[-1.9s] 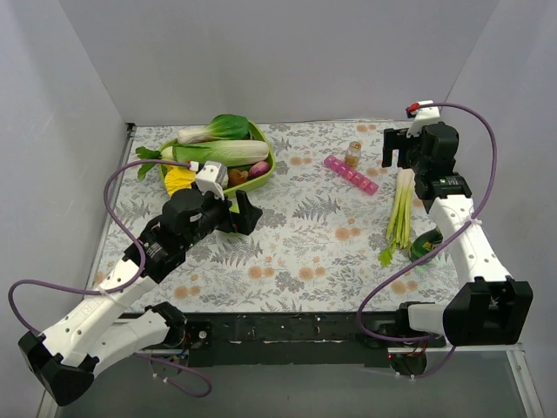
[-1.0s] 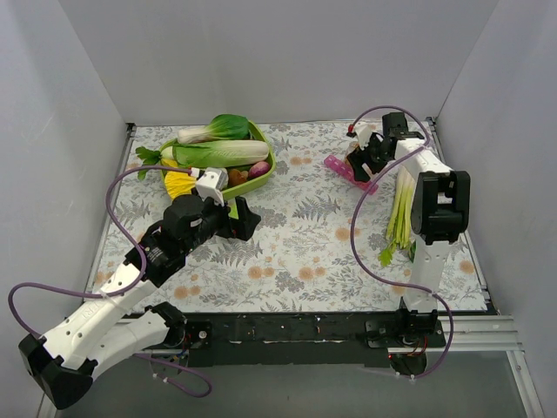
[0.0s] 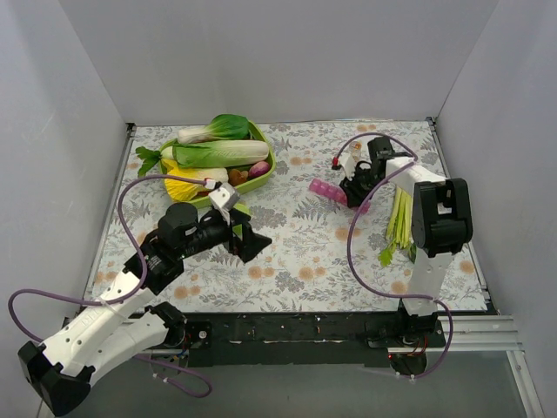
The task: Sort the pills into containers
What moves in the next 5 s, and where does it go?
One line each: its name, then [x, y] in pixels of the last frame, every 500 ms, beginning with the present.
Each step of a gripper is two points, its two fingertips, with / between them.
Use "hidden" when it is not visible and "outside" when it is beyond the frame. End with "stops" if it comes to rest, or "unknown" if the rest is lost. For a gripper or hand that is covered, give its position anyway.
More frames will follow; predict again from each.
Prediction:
pink pill organizer: [339, 195] [323, 256] [323, 262] stops
robot's left gripper: [251, 218]/[272, 240] [269, 246]/[276, 278] [280, 249]/[285, 282] [289, 248]/[292, 277] [292, 253]/[294, 274] [293, 258]/[295, 270] [295, 260]/[296, 271] [295, 260]/[297, 271] [296, 258]/[298, 269] [294, 258]/[296, 270] [291, 257]/[293, 269]
robot's right gripper: [348, 206]/[352, 197] [339, 263]/[337, 251] [337, 276]/[331, 254] [318, 275]/[311, 252] [318, 274]/[313, 253] [316, 273]/[314, 252] [313, 270]/[311, 249] [315, 272]/[313, 253] [315, 269]/[313, 256] [315, 271]/[312, 258] [313, 267]/[311, 253]

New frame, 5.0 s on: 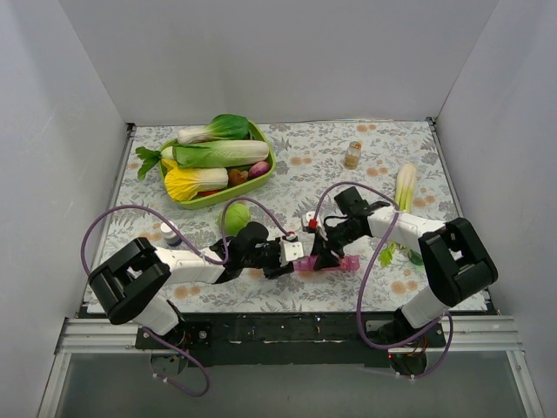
clear bottle of yellow pills: [352, 155] [352, 155] [352, 155] [352, 155] [352, 155] [352, 155] [352, 155] hidden [324, 238] [319, 265] [318, 277]
gold bottle cap: [355, 145] [355, 145] [355, 145] [355, 145] [355, 145] hidden hidden hidden hidden hidden [321, 272]
robot's left gripper: [291, 257]/[293, 269] [287, 256]/[289, 268] [287, 259]/[289, 271] [286, 258]/[289, 271] [281, 238]/[294, 265] [249, 219]/[272, 238] [237, 222]/[262, 239] [249, 228]/[269, 249] [271, 228]/[285, 253] [268, 231]/[281, 260] [274, 241]/[286, 267]
robot's right gripper: [313, 268]/[311, 255] [311, 255]/[312, 248] [307, 242]/[308, 240] [312, 234]/[316, 221] [336, 202]/[346, 190] [346, 154]/[368, 148] [344, 154]/[365, 152] [344, 168]/[357, 162] [323, 240]/[320, 224] [319, 294]/[312, 278] [323, 288]/[312, 260]

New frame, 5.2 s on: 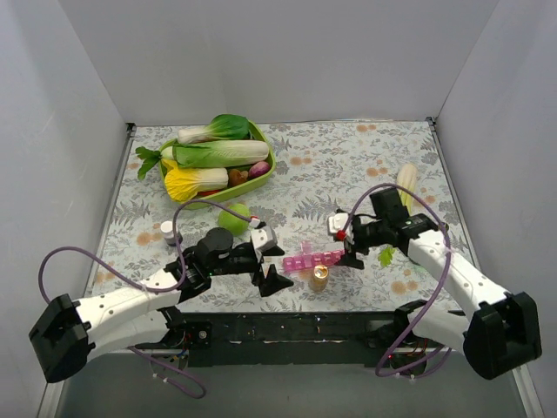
clear bottle of yellow pills: [319, 278] [319, 278] [319, 278] [316, 273] [310, 255] [307, 235] [307, 233] [311, 238] [312, 252] stops
gold bottle cap: [321, 272] [321, 272] [321, 272] [316, 264] [301, 243] [295, 226] [293, 224] [297, 235] [298, 251] stops
robot's left gripper: [285, 254]/[294, 283] [312, 254]/[314, 286] [323, 263]/[324, 286] [320, 262]/[323, 273] [298, 238]/[305, 243] [294, 221]/[301, 223] [292, 220]/[299, 222] [282, 232]/[297, 266] [296, 244]/[301, 280] [303, 250]/[306, 271] [295, 244]/[302, 253]
robot's right gripper: [333, 263]/[331, 233] [334, 259]/[334, 232] [334, 258]/[334, 230] [335, 265]/[332, 237] [321, 264]/[314, 234] [301, 254]/[300, 230] [299, 246]/[300, 230] [307, 255]/[304, 237] [310, 267]/[305, 249] [312, 271]/[306, 253] [309, 265]/[305, 247]

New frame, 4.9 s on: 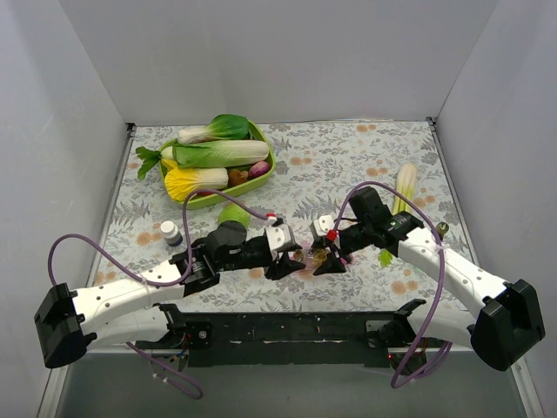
robot's left gripper: [301, 249]/[305, 262] [292, 242]/[299, 236] [272, 240]/[290, 251] [288, 230]/[294, 265] [305, 244]/[306, 264] [302, 241]/[309, 249] [298, 251]/[314, 238] [280, 253]/[296, 268] [291, 228]/[296, 265] [307, 242]/[308, 249] [300, 235]/[306, 259]
robot's right gripper: [312, 272]/[307, 254] [307, 257]/[305, 238] [312, 259]/[310, 241] [313, 267]/[309, 248] stops

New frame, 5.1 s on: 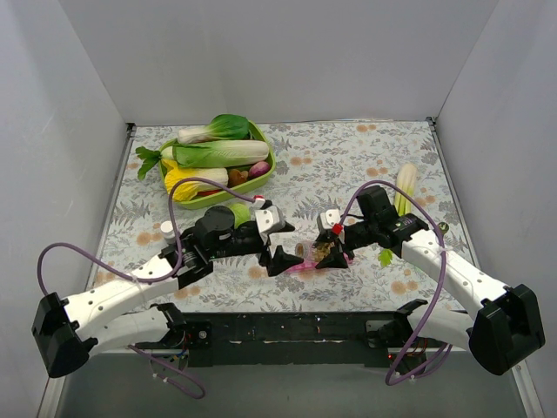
gold bottle cap: [300, 250] [300, 250] [300, 250] [301, 246] hidden hidden [235, 273] stops
robot's left gripper: [295, 230]/[304, 259] [294, 234]/[301, 269] [303, 244]/[305, 256] [300, 248]/[308, 252] [296, 254]/[304, 247] [238, 277]/[249, 273] [216, 279]/[241, 267] [256, 249]/[276, 260] [295, 241]/[302, 272] [307, 236]/[315, 263] [311, 243]/[314, 254]

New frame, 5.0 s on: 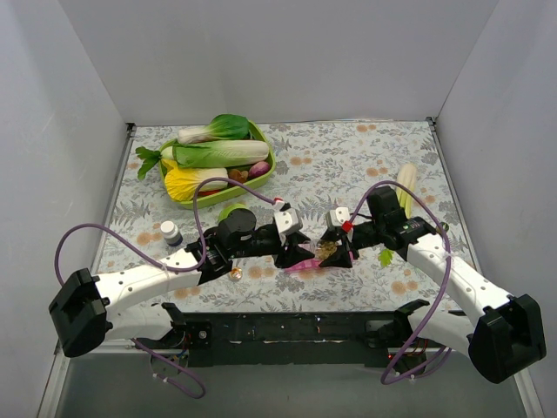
clear bottle of yellow pills: [319, 250] [319, 250] [320, 246] [338, 207] [391, 95] [410, 93] [384, 137] [352, 224] [347, 225] [338, 234] [335, 246]
robot's left gripper: [311, 243]/[314, 254] [309, 243]/[313, 252] [307, 242]/[312, 250] [281, 205]/[301, 231] [251, 209]/[273, 229] [264, 211]/[287, 231] [259, 214]/[281, 239] [251, 224]/[274, 252] [250, 226]/[273, 254] [249, 231]/[272, 259] [247, 234]/[268, 262]
robot's right gripper: [317, 264]/[314, 245] [317, 266]/[313, 244] [315, 260]/[312, 244] [331, 217]/[333, 202] [353, 116]/[354, 100] [417, 87]/[425, 64] [364, 158]/[366, 136] [346, 239]/[344, 224] [340, 191]/[345, 175] [334, 247]/[335, 230] [330, 266]/[328, 249]

